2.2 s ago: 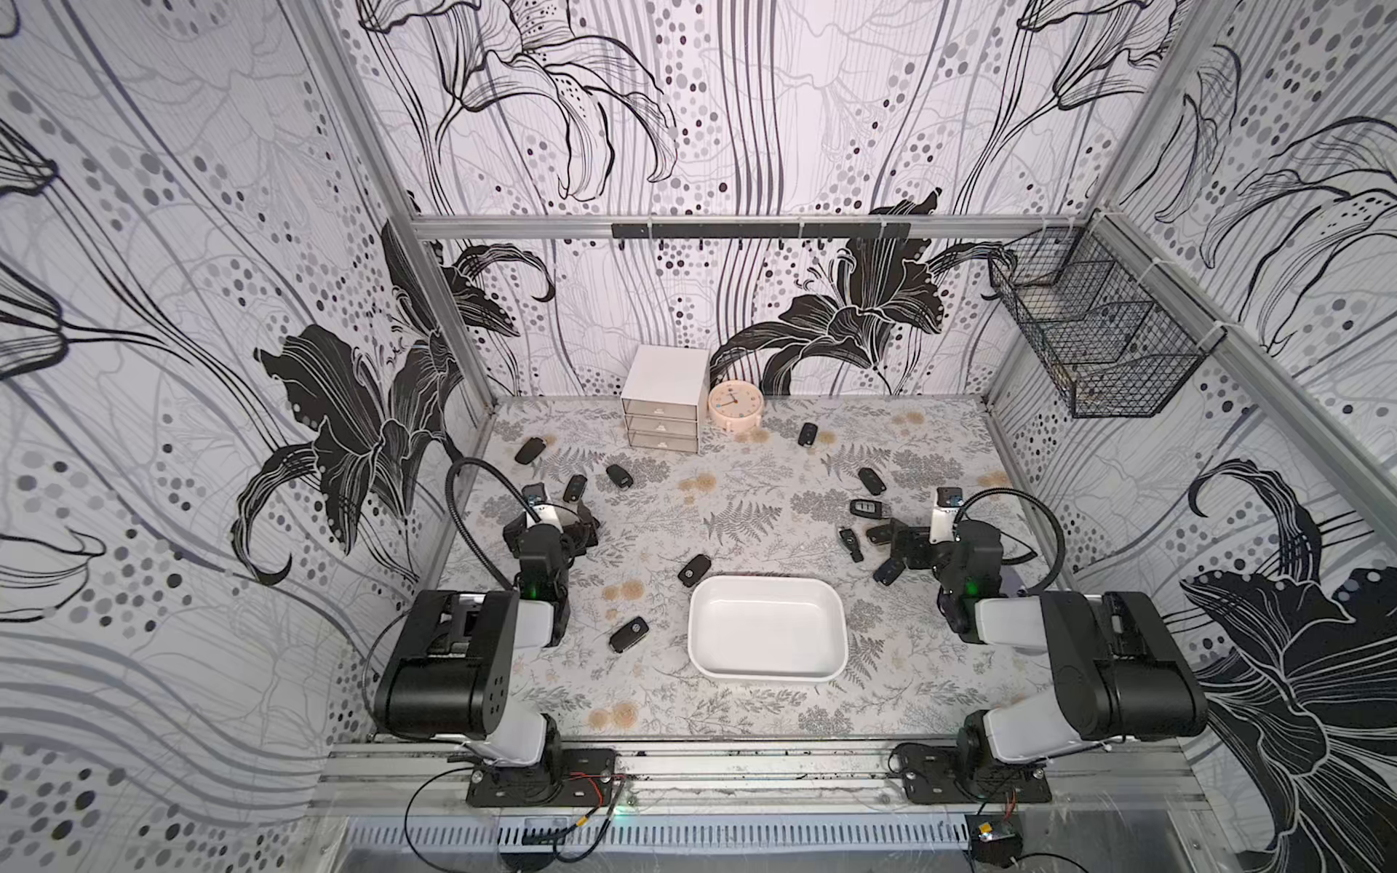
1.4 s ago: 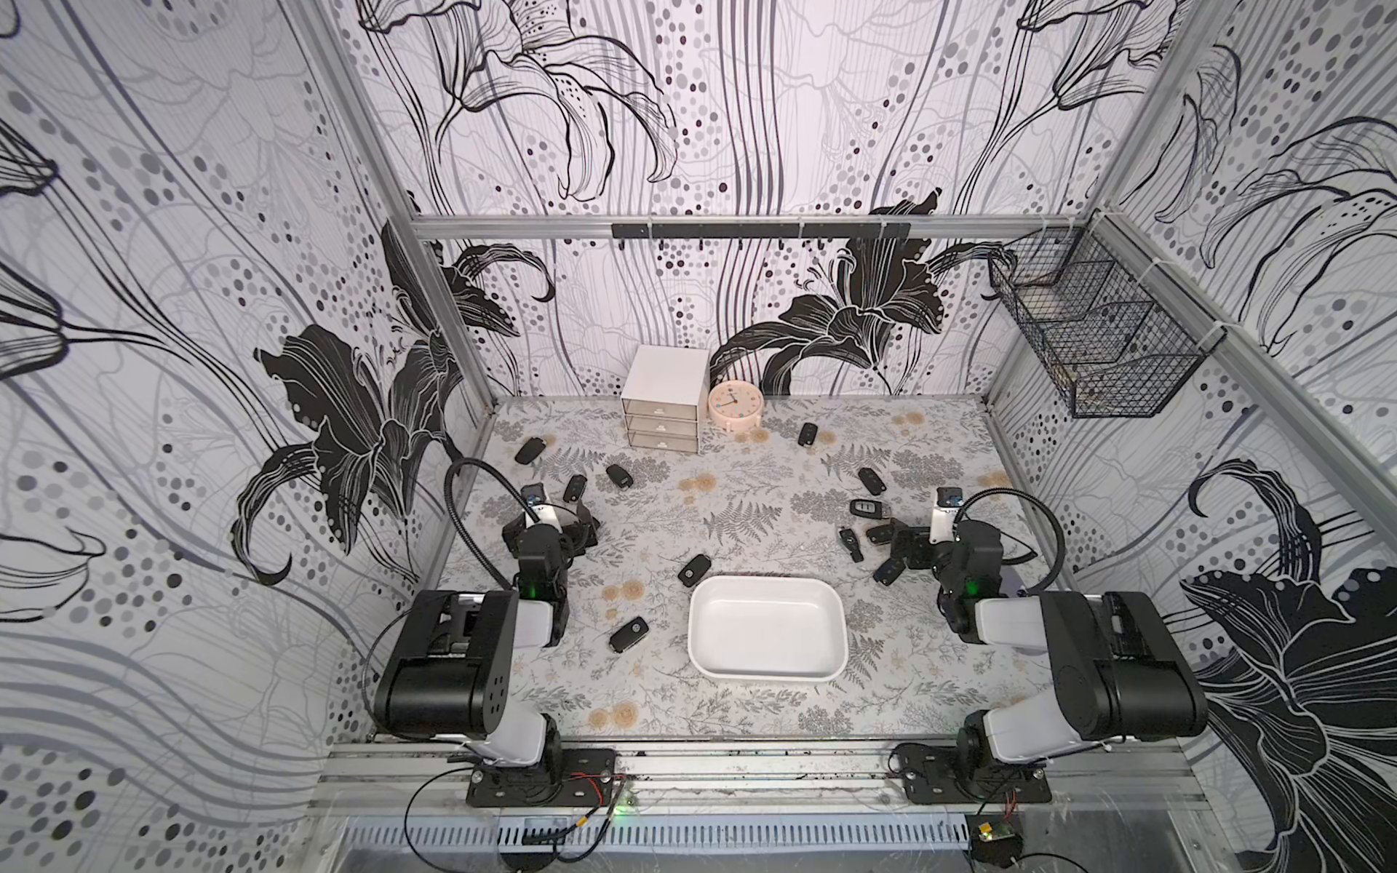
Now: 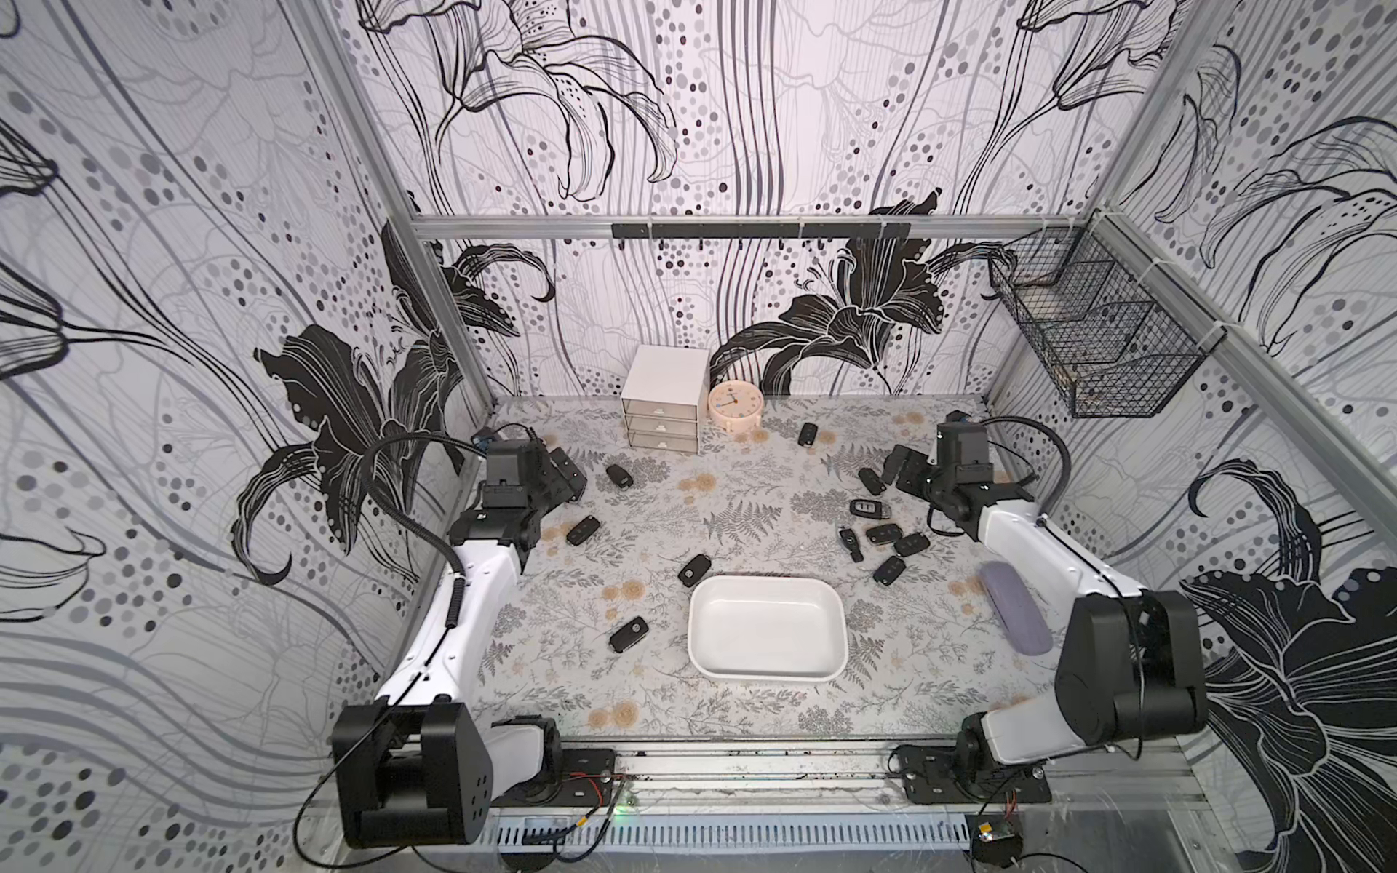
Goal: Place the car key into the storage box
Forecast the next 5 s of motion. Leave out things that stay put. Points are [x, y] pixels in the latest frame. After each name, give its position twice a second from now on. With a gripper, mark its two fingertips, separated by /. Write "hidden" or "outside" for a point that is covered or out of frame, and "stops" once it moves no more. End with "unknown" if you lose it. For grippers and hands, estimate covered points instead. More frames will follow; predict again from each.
left gripper: [559, 450]/[583, 485] [596, 439]/[617, 472] [615, 425]/[634, 457] [624, 416]/[644, 446] [627, 415]/[647, 443] [644, 418]/[661, 448] [673, 428]/[688, 461] [692, 440]/[704, 476] [706, 455]/[717, 497] [702, 461]/[710, 505] [698, 463]/[704, 511]
right gripper: [884, 480]/[899, 447] [812, 449]/[824, 418] [793, 438]/[816, 426] [792, 435]/[820, 437] [801, 446]/[823, 449] [812, 481]/[834, 485] [817, 511]/[839, 513] [815, 507]/[837, 509] [817, 512]/[839, 515] [805, 536]/[826, 538] [784, 603]/[806, 605]

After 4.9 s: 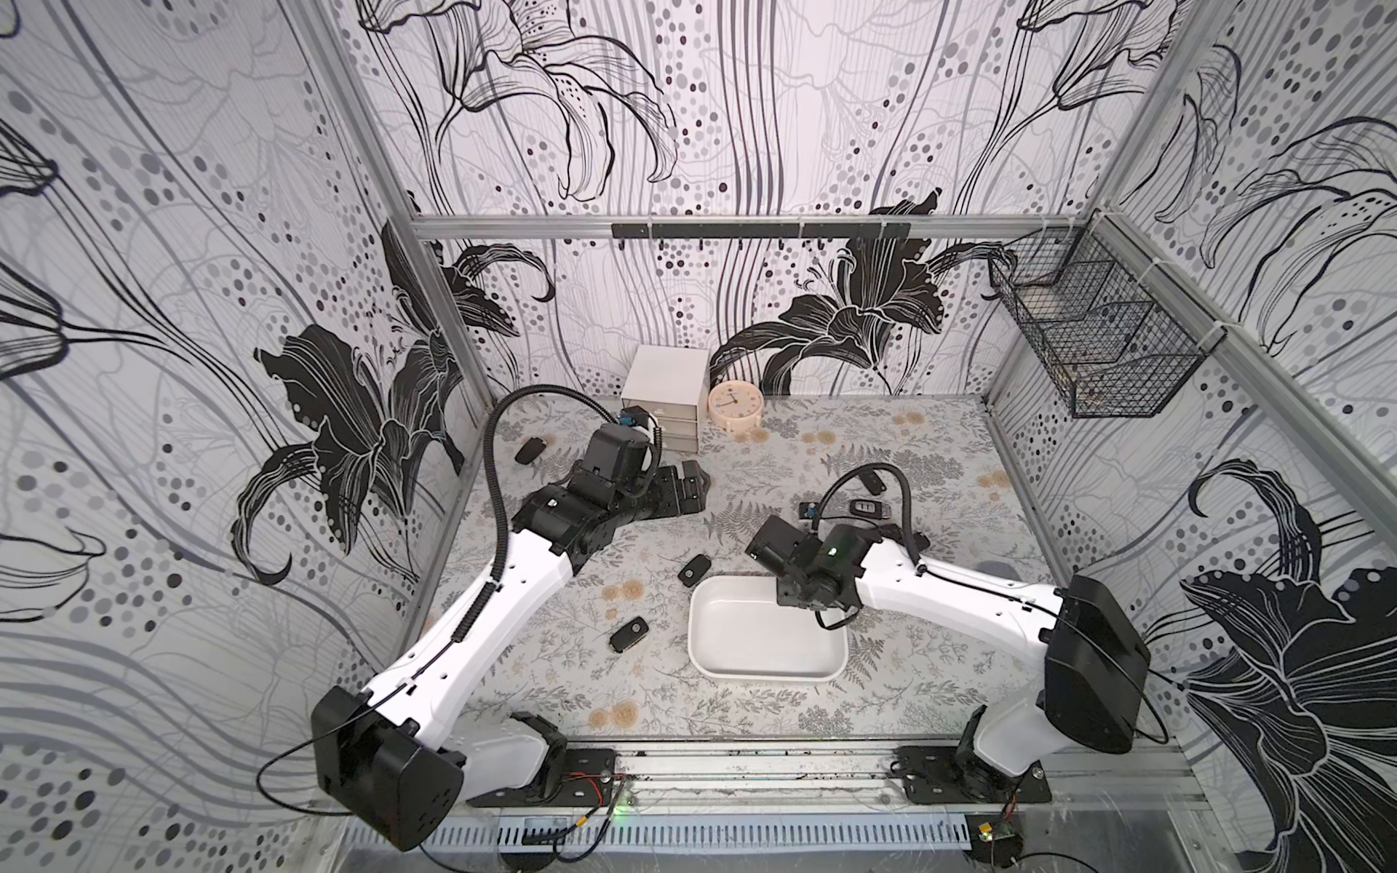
left gripper: [698, 463]/[705, 511] [696, 464]/[702, 512] [694, 465]/[698, 513] [683, 458]/[688, 503] [671, 450]/[678, 494] [659, 443]/[668, 485] [579, 470]/[602, 485] [557, 494]/[593, 487] [561, 493]/[588, 489] [570, 493]/[591, 491] [581, 496]/[601, 494]
right gripper: [784, 600]/[806, 602] [787, 612]/[810, 614] [790, 624]/[814, 626] [781, 603]/[799, 591] [773, 582]/[784, 557] [764, 561]/[768, 522] [736, 540]/[738, 498] [733, 528]/[734, 486] [733, 524]/[736, 482] [739, 525]/[740, 483] [748, 527]/[748, 484]

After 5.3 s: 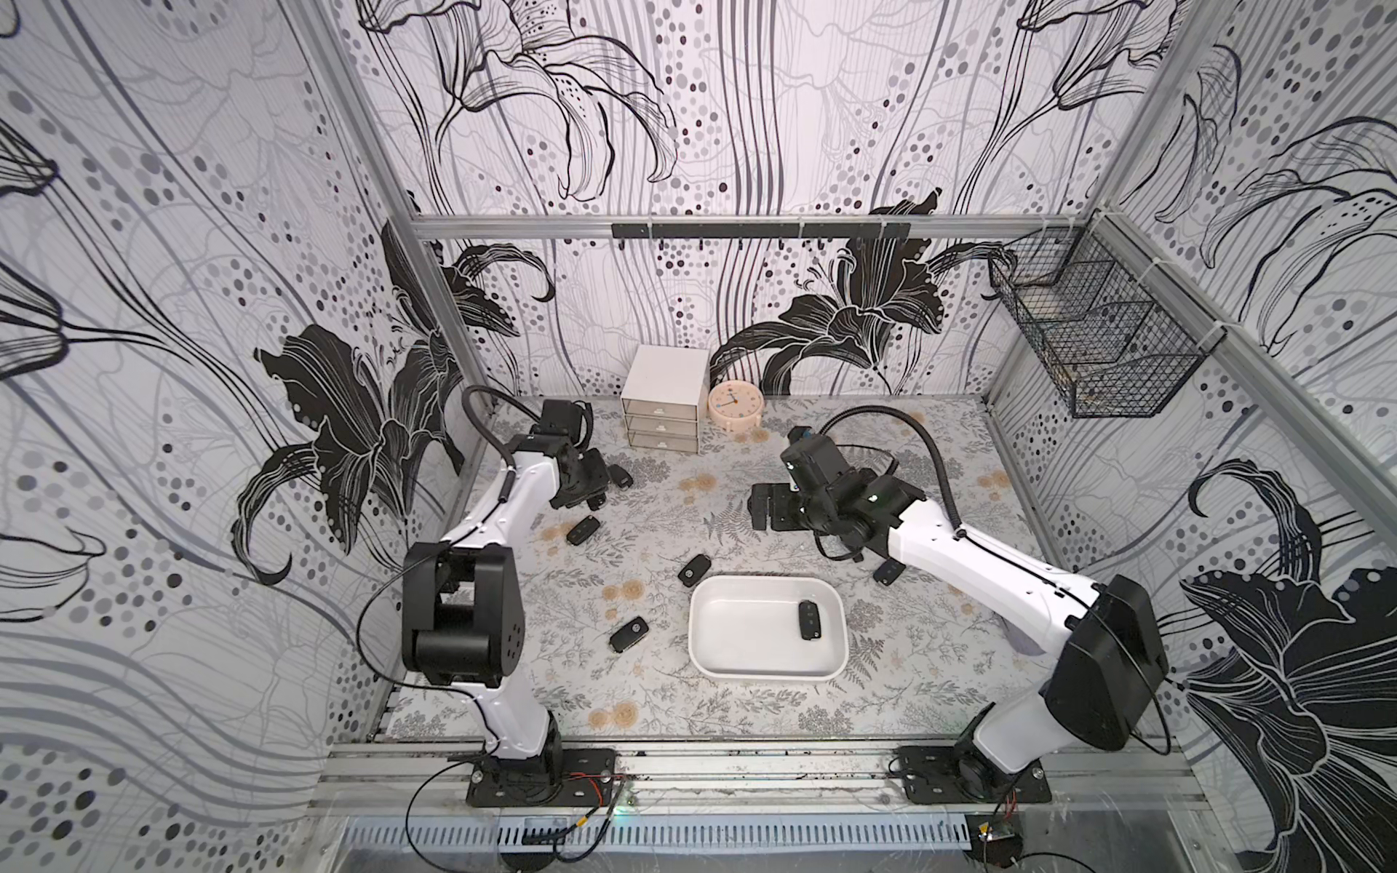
black car key: [596, 498] hidden hidden [768, 601] [788, 609] stops
left gripper: [587, 498]/[607, 495] [655, 536]/[676, 535] [717, 575]/[739, 576] [757, 604]/[779, 606] [777, 614]/[799, 616] [781, 615]/[803, 618] stops
right gripper: [753, 528]/[753, 485] [787, 568]/[783, 527] [821, 609]/[810, 570] [844, 639]/[826, 599] [852, 648]/[833, 607] stops

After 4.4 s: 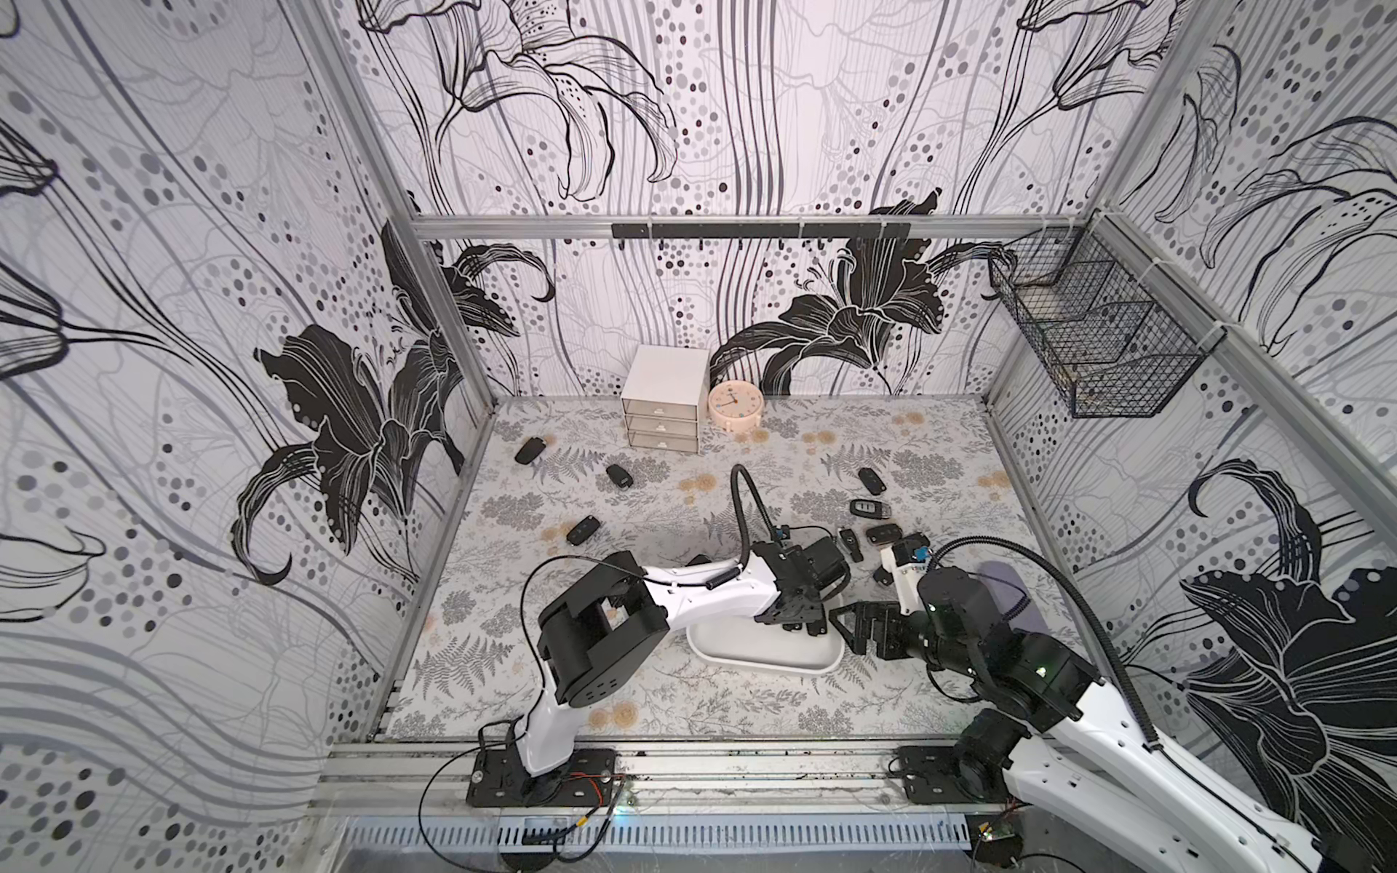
black car key: [888, 570] [888, 570] [888, 570] hidden hidden hidden [888, 570] [890, 571] [873, 570] [832, 584] [786, 601]
left gripper: [777, 618]/[808, 620] [775, 618]/[812, 620] [779, 596]/[817, 596] [755, 532]/[777, 557] [726, 510]/[738, 551] [727, 510]/[737, 553] [736, 510]/[744, 553] [741, 507]/[750, 552] [742, 506]/[751, 552] [728, 512]/[738, 557] [711, 518]/[721, 564]
right gripper: [853, 650]/[834, 609] [853, 650]/[834, 609] [853, 643]/[837, 602] [848, 605]/[849, 565] [857, 580]/[872, 551] [869, 570]/[893, 565] [877, 563]/[907, 581] [881, 565]/[902, 579] [863, 565]/[882, 575] [821, 581]/[842, 587] [775, 601]/[797, 603]

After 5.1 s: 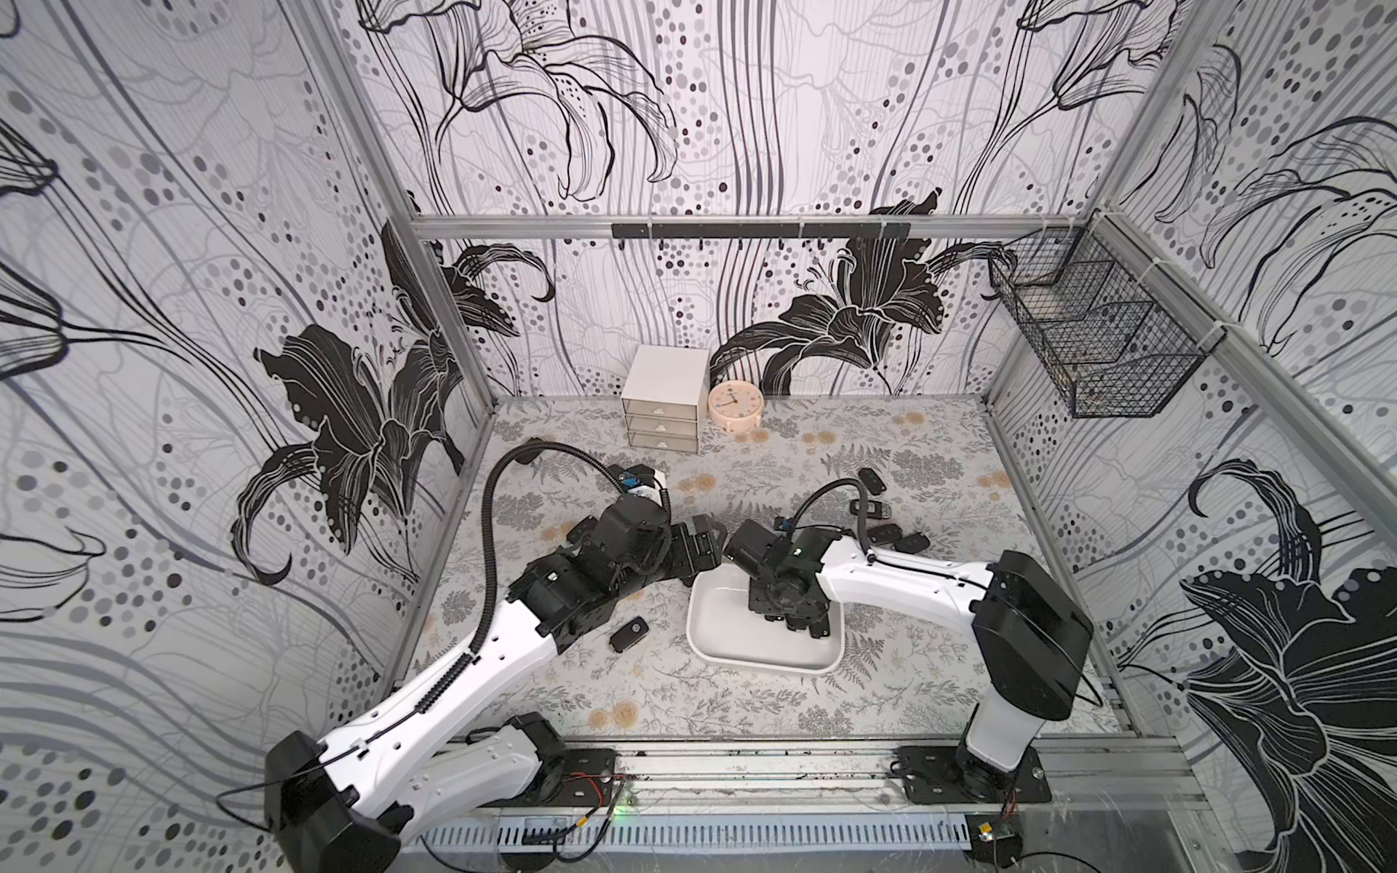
left gripper: [707, 519]/[718, 565] [704, 521]/[715, 567] [704, 522]/[715, 567] [705, 522]/[716, 567] [705, 522]/[716, 567] [699, 520]/[710, 567] [693, 518]/[704, 566] [689, 520]/[697, 565] [686, 527]/[689, 565] [682, 541]/[696, 567] [677, 558]/[706, 570]
right gripper: [766, 605]/[788, 607] [765, 608]/[786, 610] [764, 610]/[787, 612] [762, 611]/[790, 614] [760, 611]/[792, 615] [757, 605]/[778, 591] [755, 599]/[764, 567] [758, 595]/[758, 552] [770, 594]/[765, 552] [779, 601]/[773, 558] [787, 610]/[783, 565]

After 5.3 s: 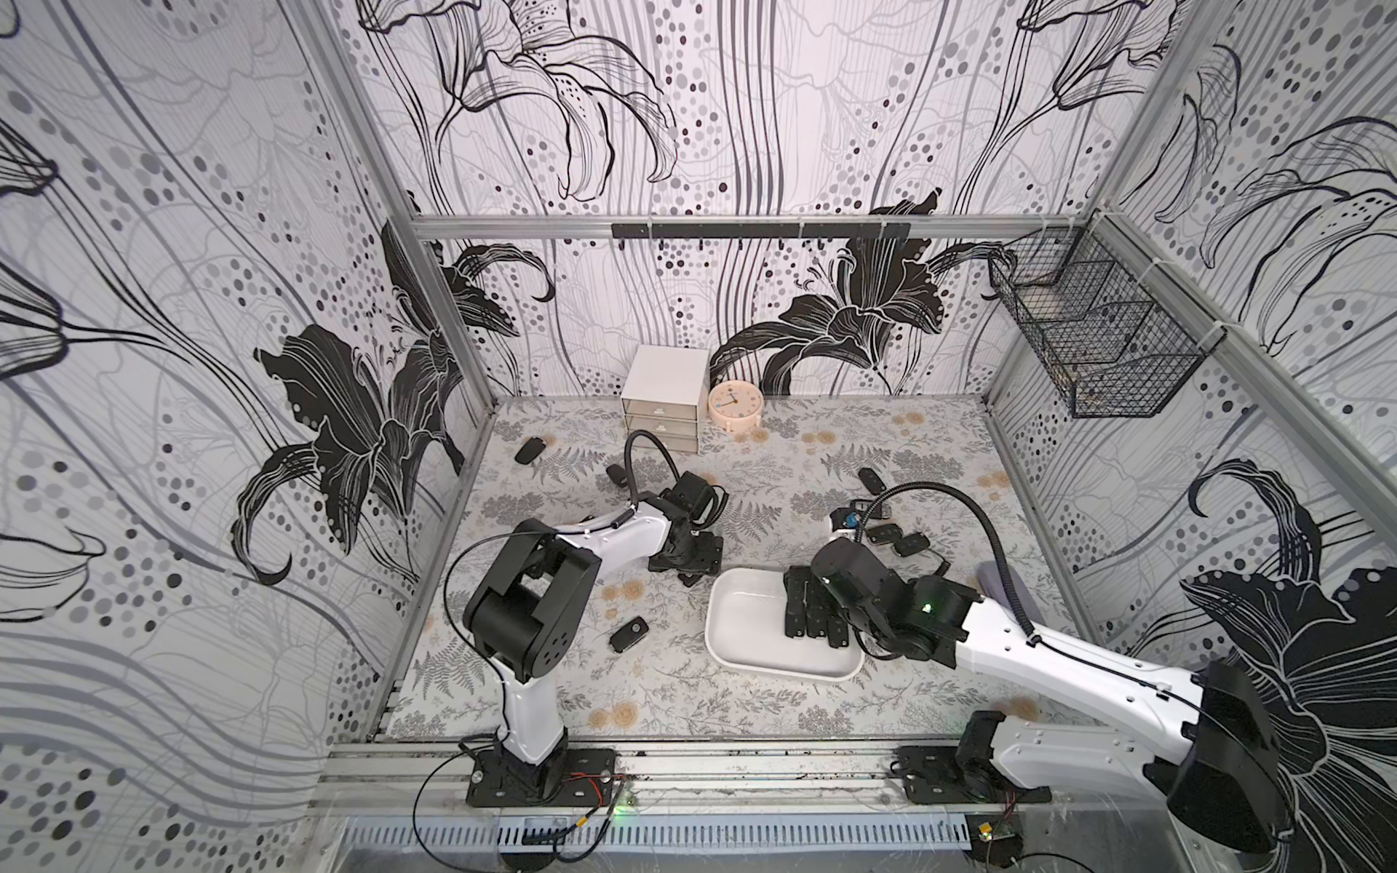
black car key: [838, 629] hidden hidden hidden hidden [808, 620] stops
black car key: [816, 622] [816, 622] [816, 622] [799, 619] [787, 617] stops
black car key: [794, 618] [794, 618] [794, 618] [777, 618] [766, 618] stops
black car key: [694, 570] [693, 570] [692, 570] [672, 563] [669, 560] [700, 571] [736, 591] [744, 602] stops
white storage box: [786, 624] [786, 624] [786, 624] [768, 624] [757, 624] stops
left gripper: [674, 567]/[712, 572] [678, 569]/[707, 573] [681, 570]/[703, 574] [661, 564]/[682, 567] [658, 562]/[680, 564] [689, 574]/[711, 576] [725, 594]/[747, 596] [733, 605]/[755, 607] stops
right gripper: [792, 615]/[788, 570] [802, 626]/[801, 584] [812, 637]/[814, 598] [794, 633]/[795, 593] [784, 627]/[784, 585] [795, 621]/[795, 577] [818, 629]/[813, 583] [826, 638]/[822, 592] stops

